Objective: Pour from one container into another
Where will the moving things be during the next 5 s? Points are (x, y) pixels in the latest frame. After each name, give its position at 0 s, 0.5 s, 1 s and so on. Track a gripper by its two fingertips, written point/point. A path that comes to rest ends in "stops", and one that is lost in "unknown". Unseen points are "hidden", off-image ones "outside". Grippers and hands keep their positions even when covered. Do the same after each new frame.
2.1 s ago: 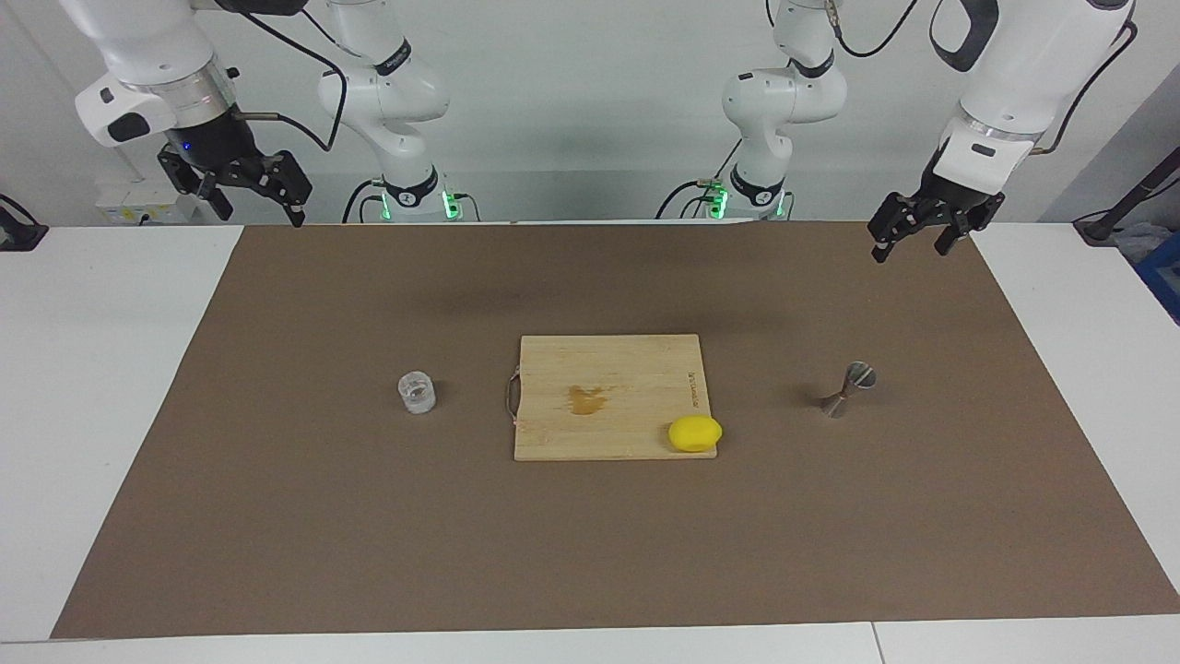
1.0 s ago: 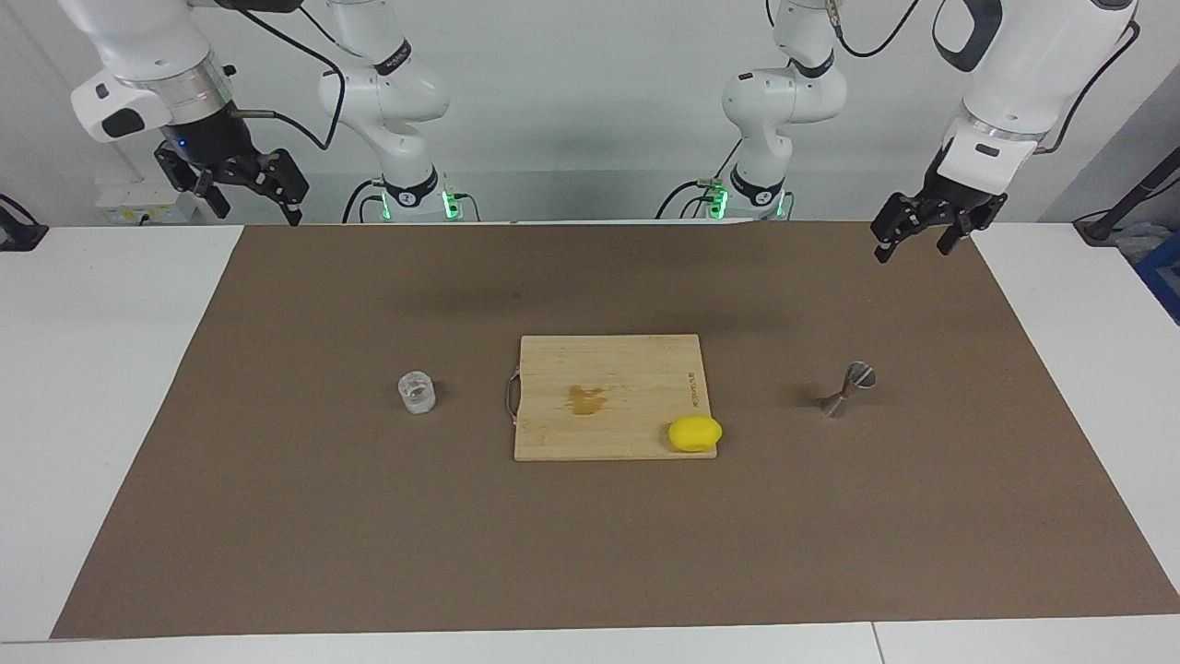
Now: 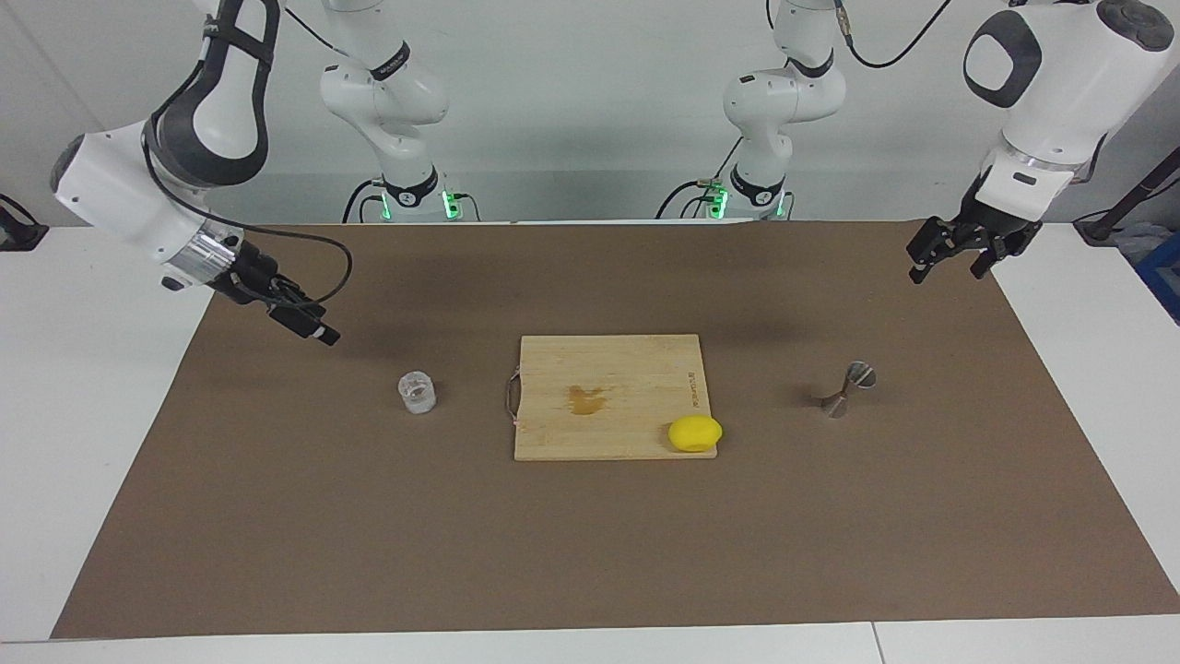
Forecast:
robot's left gripper: (925, 295)/(979, 292) (940, 317)/(989, 329) (932, 341)/(974, 375) (915, 350)/(949, 395) (893, 335)/(921, 382) (872, 352)/(898, 398) (867, 351)/(894, 395) (853, 348)/(877, 391) (853, 355)/(879, 397) (848, 361)/(874, 404) (848, 370)/(866, 398)
robot's right gripper: (345, 325)/(340, 357) (362, 330)/(342, 371) (381, 346)/(359, 392) (398, 354)/(382, 403) (405, 357)/(393, 404) (416, 362)/(404, 409) (428, 367)/(417, 413) (428, 373)/(419, 410) (428, 382)/(423, 406) (431, 395)/(423, 420) (432, 392)/(420, 419)

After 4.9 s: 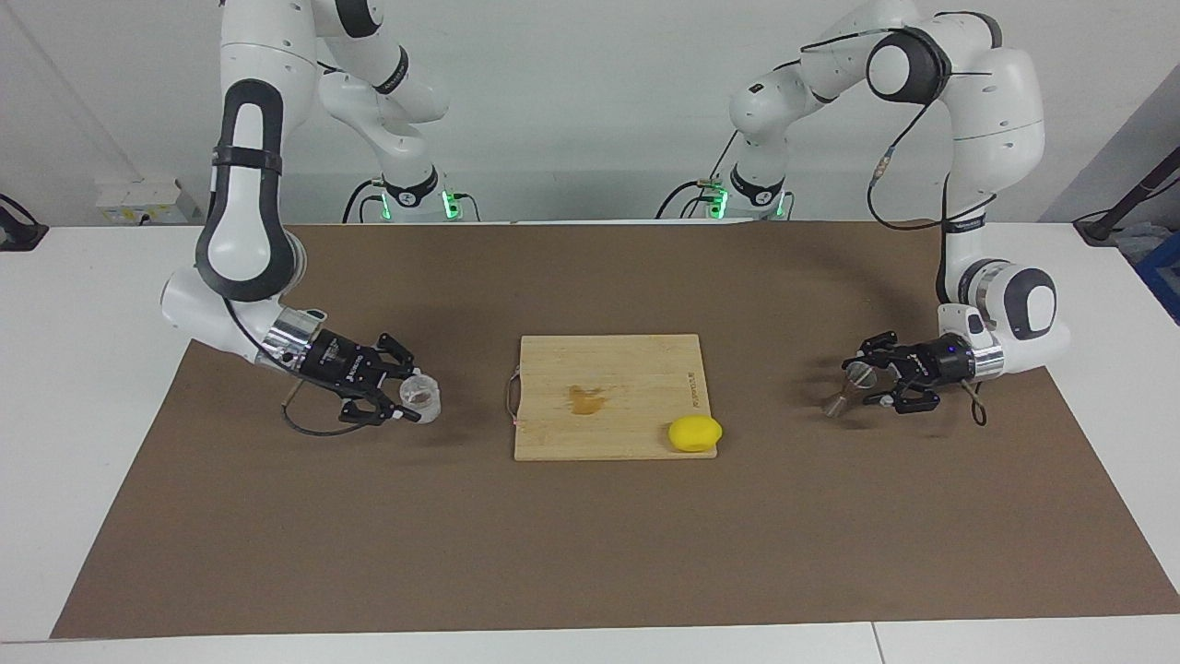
small clear glass: (420, 398) (412, 403) (409, 397) (401, 386) (399, 377) (405, 372) (410, 362) (409, 367) (422, 365) (441, 369) (468, 365)
metal jigger: (848, 389) (848, 389) (827, 380) (787, 364) (735, 337) (686, 336) (659, 337) (615, 346) (601, 356) (586, 360) (583, 363)
robot's left gripper: (848, 366)/(869, 401) (849, 373)/(864, 396) (830, 362)/(840, 387) (793, 345)/(801, 371) (736, 313)/(741, 338) (690, 317)/(695, 340) (670, 313)/(675, 335) (610, 324)/(615, 345) (590, 339)/(597, 359) (577, 340)/(584, 361) (573, 344)/(582, 364)
robot's right gripper: (433, 390)/(422, 417) (425, 397)/(410, 425) (425, 390)/(410, 419) (417, 378)/(403, 408) (416, 366)/(404, 396) (420, 362)/(409, 391) (428, 351)/(420, 379) (422, 358)/(412, 386) (438, 359)/(429, 386) (453, 363)/(444, 390) (482, 355)/(476, 382)

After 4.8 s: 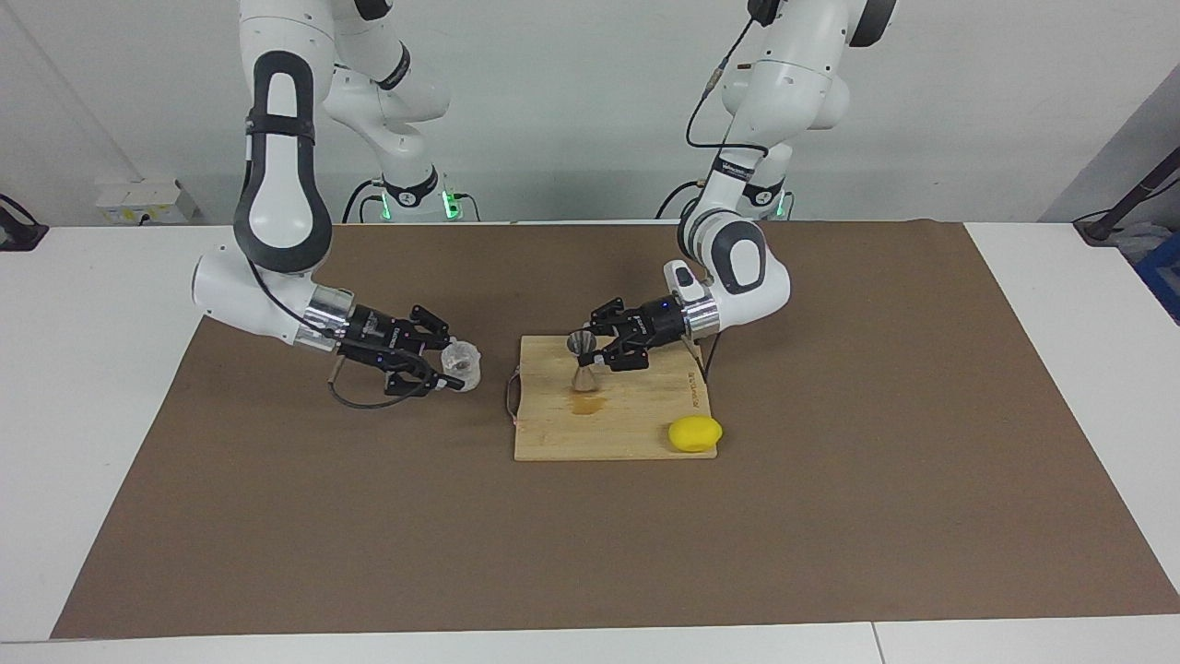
small clear glass: (461, 365) (481, 363) (500, 365) (522, 355) (540, 344) (547, 336) (548, 334) (553, 330) stops
robot's left gripper: (572, 342)/(580, 362) (574, 347)/(582, 368) (576, 346)/(587, 372) (590, 345)/(607, 384) (618, 347)/(637, 385) (667, 335)/(686, 371) (756, 315)/(772, 348) (836, 299)/(848, 330) (894, 283)/(901, 320) (915, 267)/(931, 314) (909, 238)/(947, 286)
robot's right gripper: (471, 358)/(464, 385) (491, 357)/(486, 384) (511, 360)/(506, 386) (528, 351)/(525, 376) (555, 332)/(556, 356) stops

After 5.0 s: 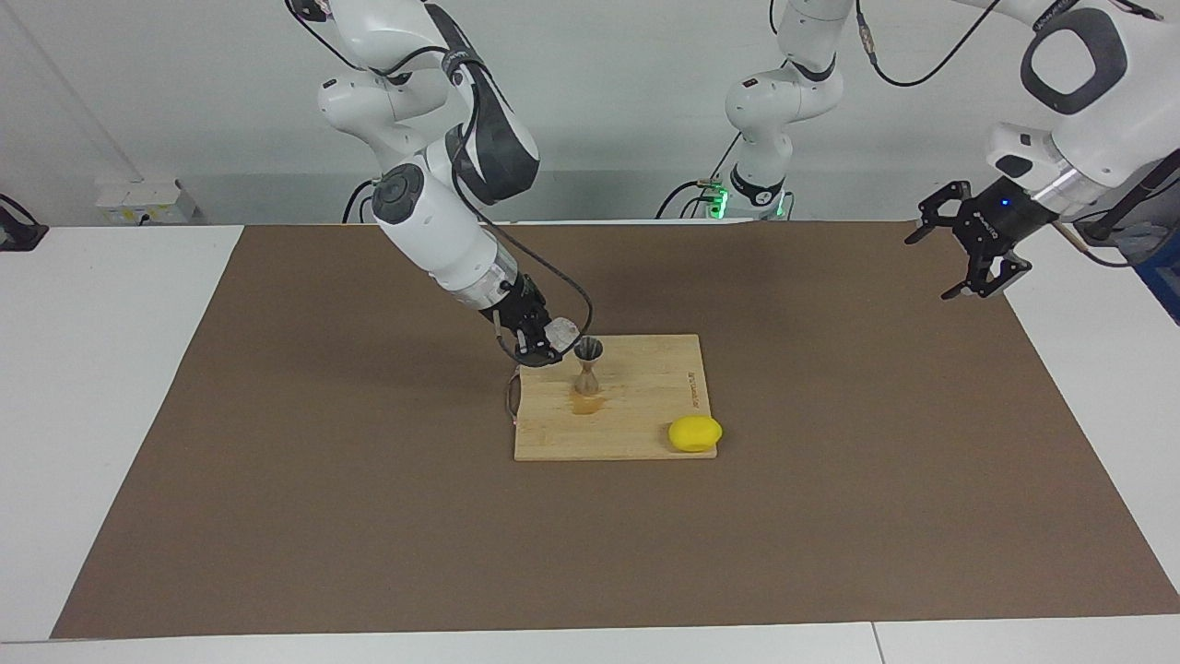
robot's left gripper: (907, 235)/(947, 283) (891, 229)/(947, 263) (893, 235)/(951, 259) (900, 241)/(956, 252) (948, 244)/(1008, 234) (926, 248)/(990, 238) (902, 255)/(966, 248) (894, 256)/(958, 250) stops

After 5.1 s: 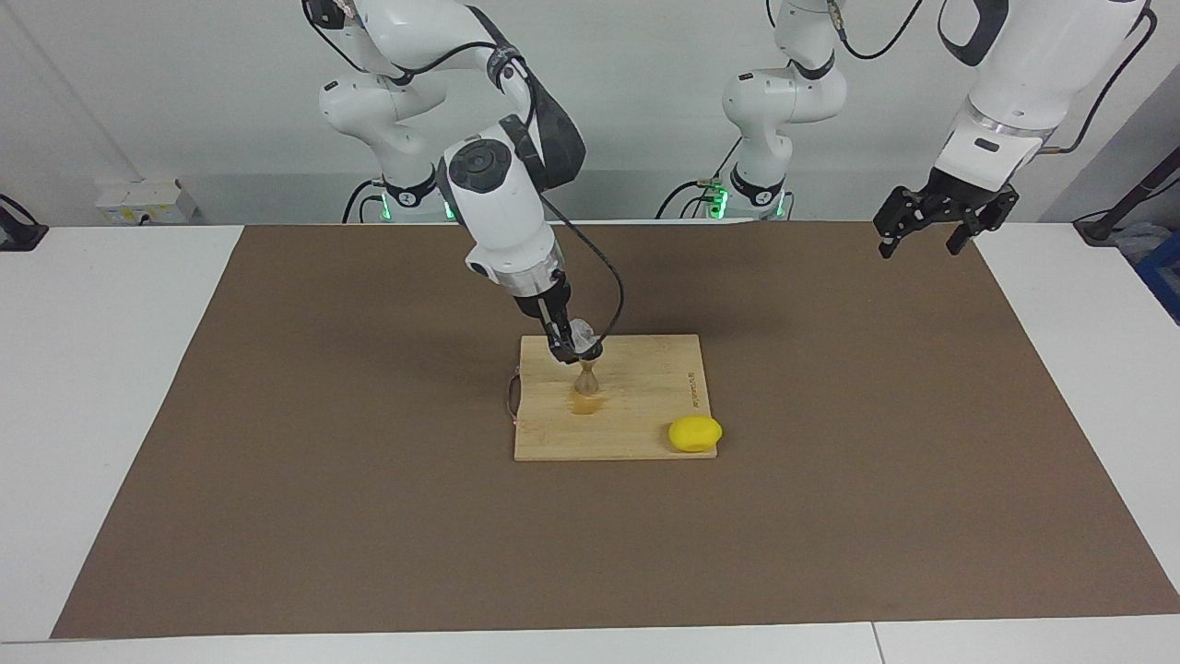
small clear glass: (581, 338) (537, 346) (494, 359) (450, 374) (420, 388) (416, 398) stops
robot's right gripper: (569, 337)/(574, 361) (540, 341)/(541, 367) (485, 355)/(479, 383) (441, 367)/(430, 396) (434, 384)/(426, 411) (427, 391)/(418, 416) (419, 390)/(409, 415) (418, 396)/(409, 421) (419, 396)/(410, 420) (423, 395)/(414, 419) (427, 374)/(414, 419)

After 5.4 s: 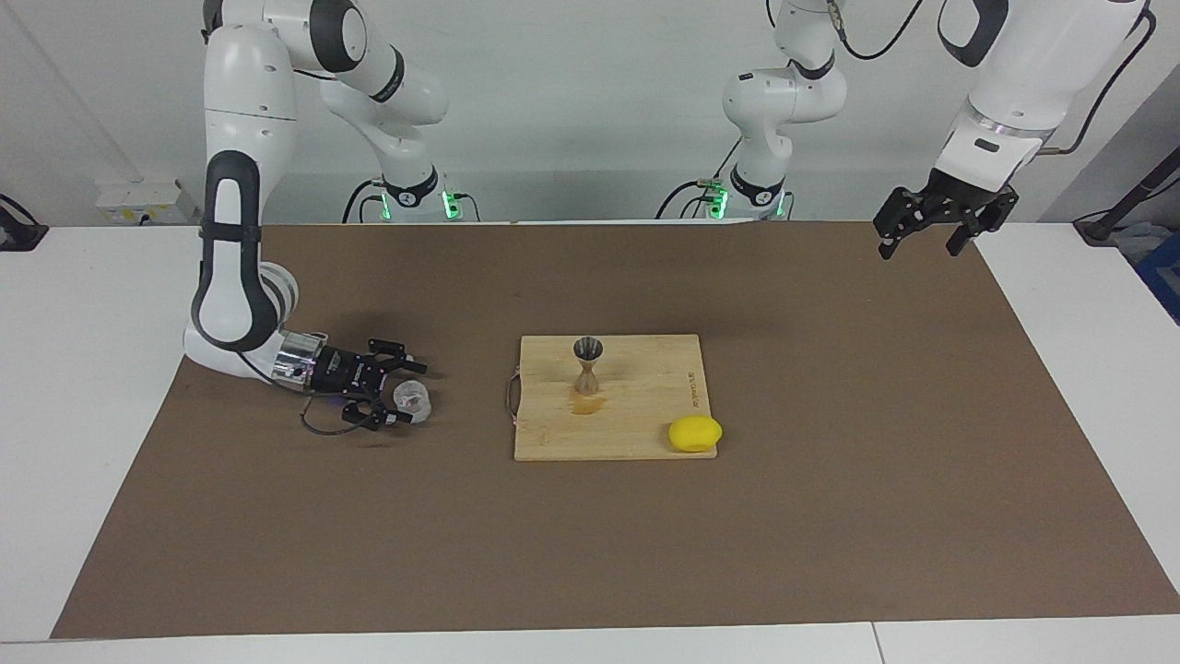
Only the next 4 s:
robot's right gripper: (422, 371)/(409, 415) (404, 354)/(403, 392) (351, 346)/(375, 373) (286, 321)/(330, 340) (235, 265)/(290, 283) (214, 201)/(275, 216) (234, 203)/(297, 216) (243, 204)/(307, 217) (254, 217)/(317, 224)

